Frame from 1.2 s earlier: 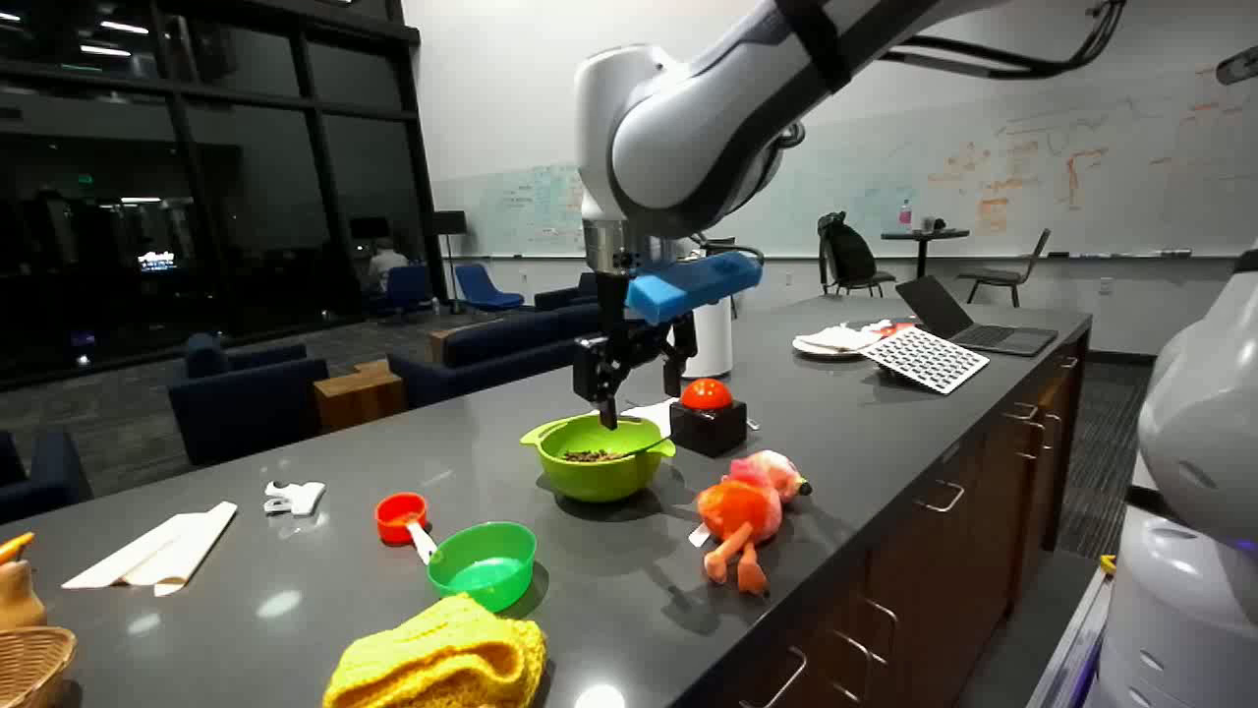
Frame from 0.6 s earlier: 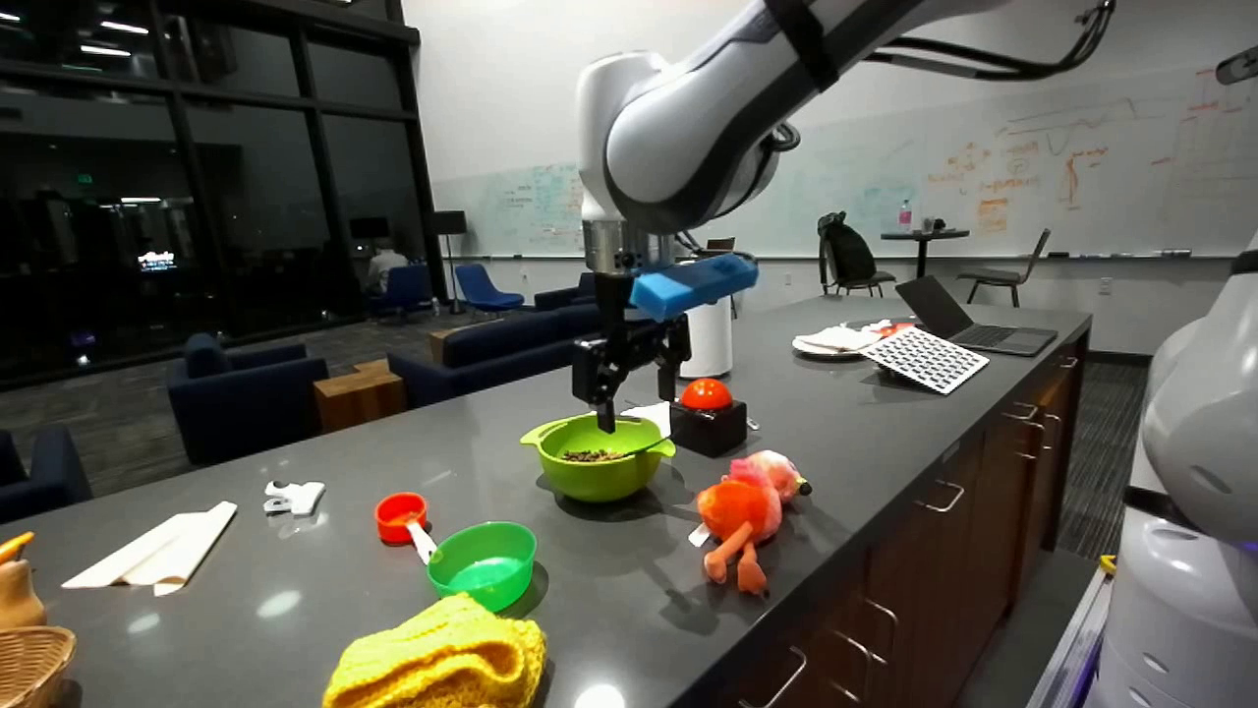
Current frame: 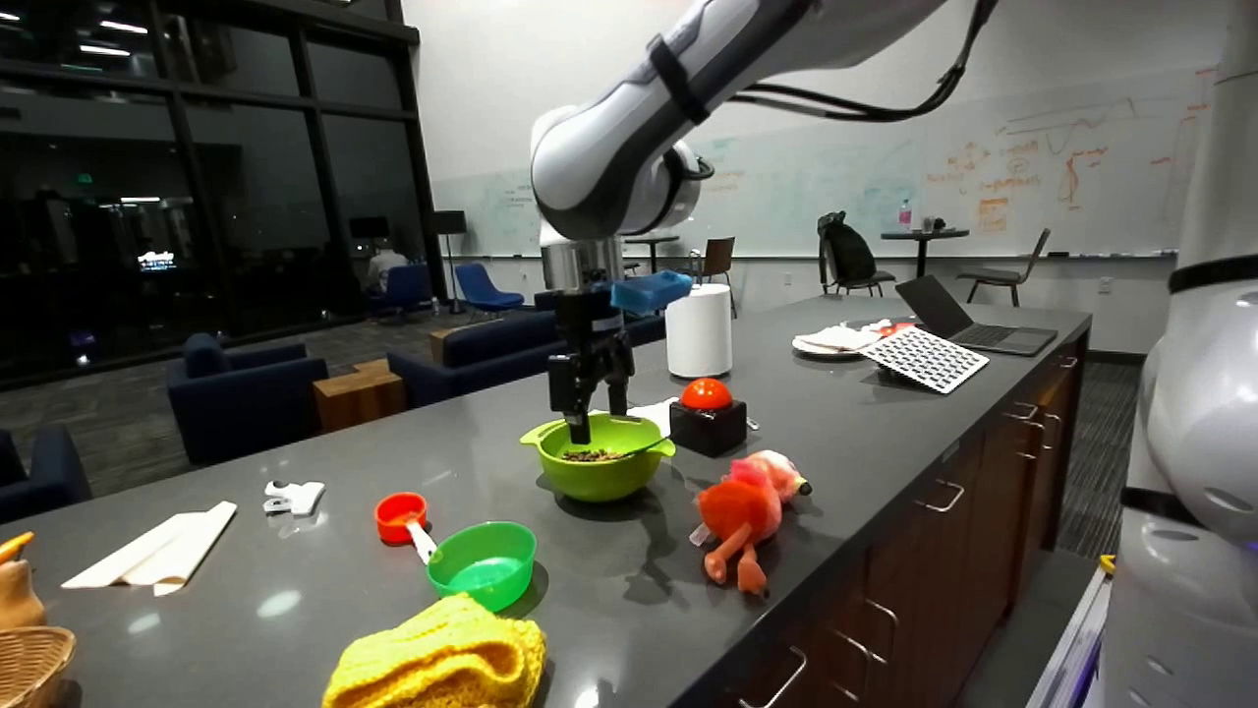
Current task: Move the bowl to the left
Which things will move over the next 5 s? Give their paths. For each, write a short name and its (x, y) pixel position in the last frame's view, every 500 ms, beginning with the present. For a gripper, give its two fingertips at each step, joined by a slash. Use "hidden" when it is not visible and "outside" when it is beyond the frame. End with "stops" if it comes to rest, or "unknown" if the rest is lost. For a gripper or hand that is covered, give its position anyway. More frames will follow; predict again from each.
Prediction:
lime green bowl: (598, 458) (598, 458) (598, 458) (598, 458) (598, 458) (599, 457) (599, 456) (600, 442) (601, 423) (614, 422) (627, 461)
metal spoon: (633, 452) (633, 452) (633, 452) (633, 452) (633, 452) (638, 450) (642, 447) (644, 433) (648, 415) (665, 418) (679, 459)
gripper: (619, 416)/(585, 442) (582, 424)/(553, 451) (582, 434)/(553, 458) (585, 458)/(552, 480) (585, 477)/(559, 493) (575, 489)/(569, 493) (573, 475)/(570, 477) (567, 458)/(565, 460) (564, 442)/(562, 443) (564, 439)/(561, 441) (580, 495)/(577, 497)

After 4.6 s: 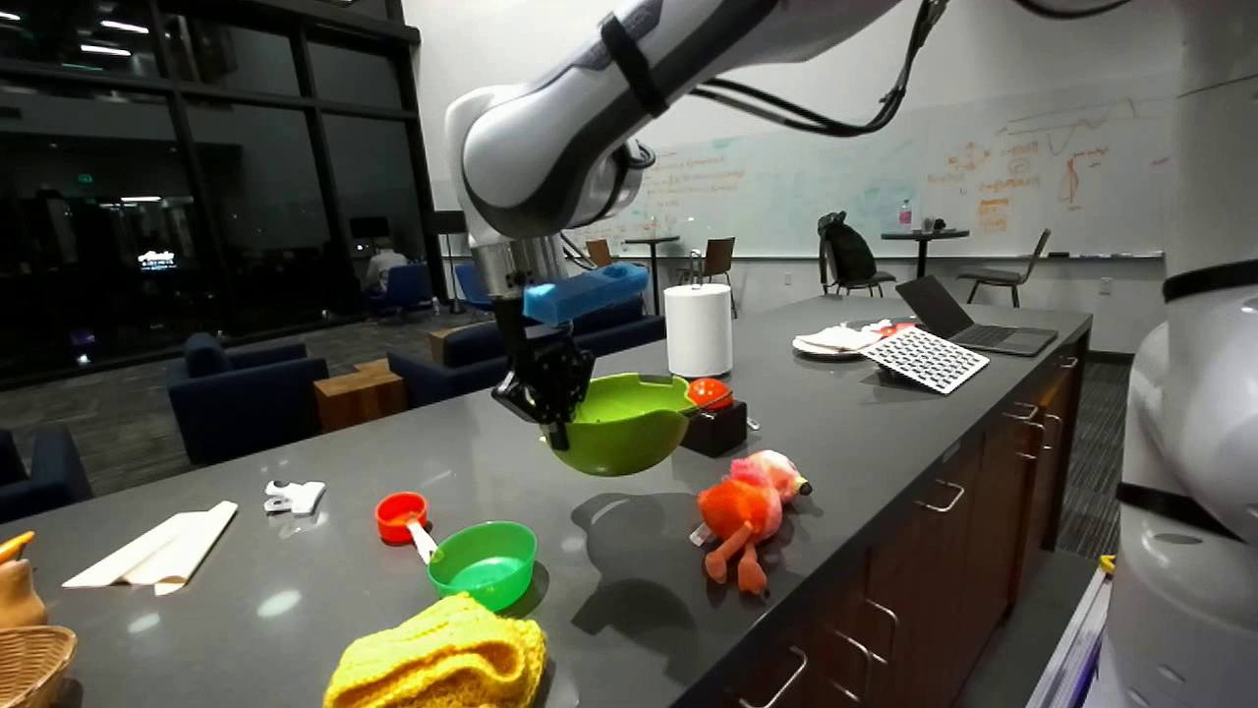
lime green bowl: (617, 423) (629, 470) (641, 517) (647, 553) (643, 562) stops
metal spoon: (668, 419) (682, 469) (695, 519) (703, 557) (698, 571) (691, 582) stops
gripper: (567, 446)/(564, 448) (583, 508)/(580, 510) (595, 556)/(592, 559) (590, 588)/(587, 590) (589, 596)/(586, 599) (594, 589)/(575, 607) (601, 564)/(551, 609) (598, 509)/(540, 557) (616, 438)/(557, 473) (639, 387)/(581, 412) (650, 357)/(592, 376)

